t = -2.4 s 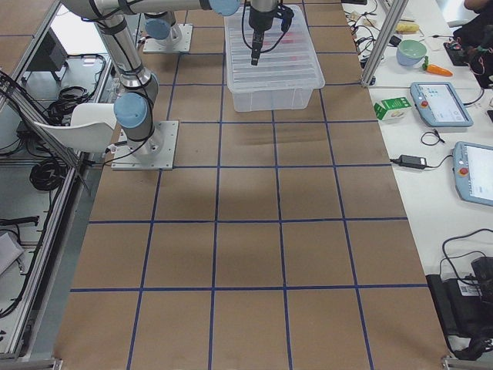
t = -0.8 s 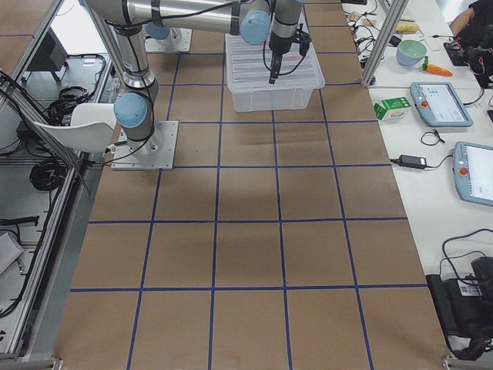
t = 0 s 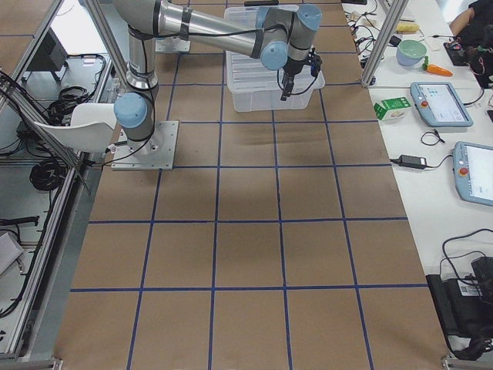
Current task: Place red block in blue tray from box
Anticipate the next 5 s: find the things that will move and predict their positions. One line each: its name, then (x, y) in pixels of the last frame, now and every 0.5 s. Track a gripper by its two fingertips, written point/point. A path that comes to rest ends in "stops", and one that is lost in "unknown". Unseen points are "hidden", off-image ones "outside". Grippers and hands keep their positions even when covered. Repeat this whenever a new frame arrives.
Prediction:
clear plastic box lid: (271, 49) (271, 49) (271, 50) (272, 52) (272, 55) (273, 58) (273, 61) (274, 67) (275, 73) (275, 76) (275, 78)
robot's right gripper: (284, 84)/(283, 100) (283, 86)/(282, 101) (284, 88)/(284, 103) (285, 90)/(285, 105) (287, 92)/(286, 108) (287, 96)/(286, 111) (288, 102)/(287, 118) (288, 107)/(288, 124) (289, 113)/(289, 131) (288, 119)/(289, 136) (288, 120)/(289, 138)

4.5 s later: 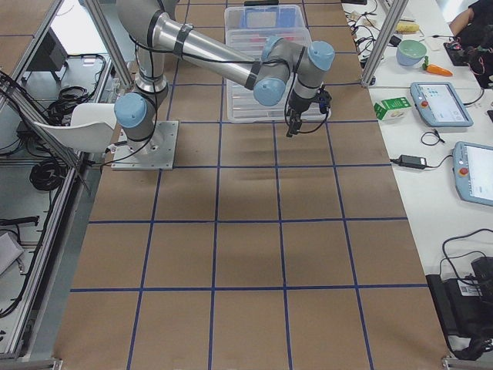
robot's left gripper: outside outside outside outside outside outside/(263, 5) (264, 21)/(261, 31) (264, 32)/(261, 41) (265, 36)/(262, 45) (266, 38)/(263, 47) (265, 42)/(263, 48)
robot's right gripper: (288, 118)/(289, 136) (288, 120)/(289, 138) (287, 122)/(288, 139) (288, 117)/(289, 134) (279, 94)/(280, 111) (267, 72)/(267, 89) (262, 60)/(263, 76) (260, 55)/(262, 70) (261, 53)/(263, 69) (263, 55)/(264, 71) (267, 58)/(268, 74)

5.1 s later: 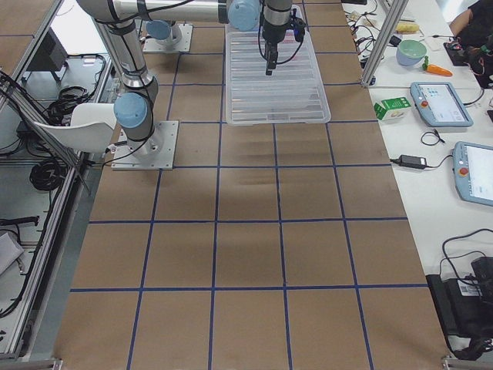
robot's left gripper: (265, 43)/(264, 47) (268, 37)/(266, 40) (270, 10)/(270, 13) outside outside (270, 5)/(269, 7) (269, 13)/(268, 17) (275, 4)/(273, 11) outside outside outside
robot's right gripper: (267, 58)/(268, 74) (267, 59)/(269, 75) (267, 59)/(269, 75) (269, 63)/(270, 79) (276, 89)/(275, 107) (281, 114)/(283, 134) (281, 129)/(284, 149) (280, 129)/(282, 149) (279, 126)/(281, 146) (279, 124)/(282, 144) (281, 119)/(282, 138)

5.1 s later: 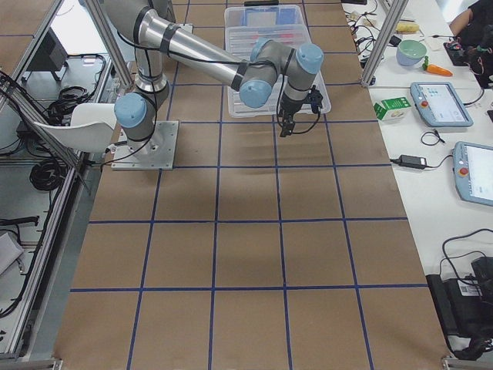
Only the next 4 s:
clear plastic box lid: (276, 71) (275, 65) (274, 60) (273, 56) (272, 53) (272, 51) stops
robot's right gripper: (281, 117)/(282, 136) (281, 111)/(282, 129) (282, 105)/(281, 122) (282, 99)/(280, 116) (281, 94)/(279, 110) (280, 93)/(279, 109) (281, 92)/(280, 108) (278, 75)/(277, 91) (265, 57)/(264, 73)

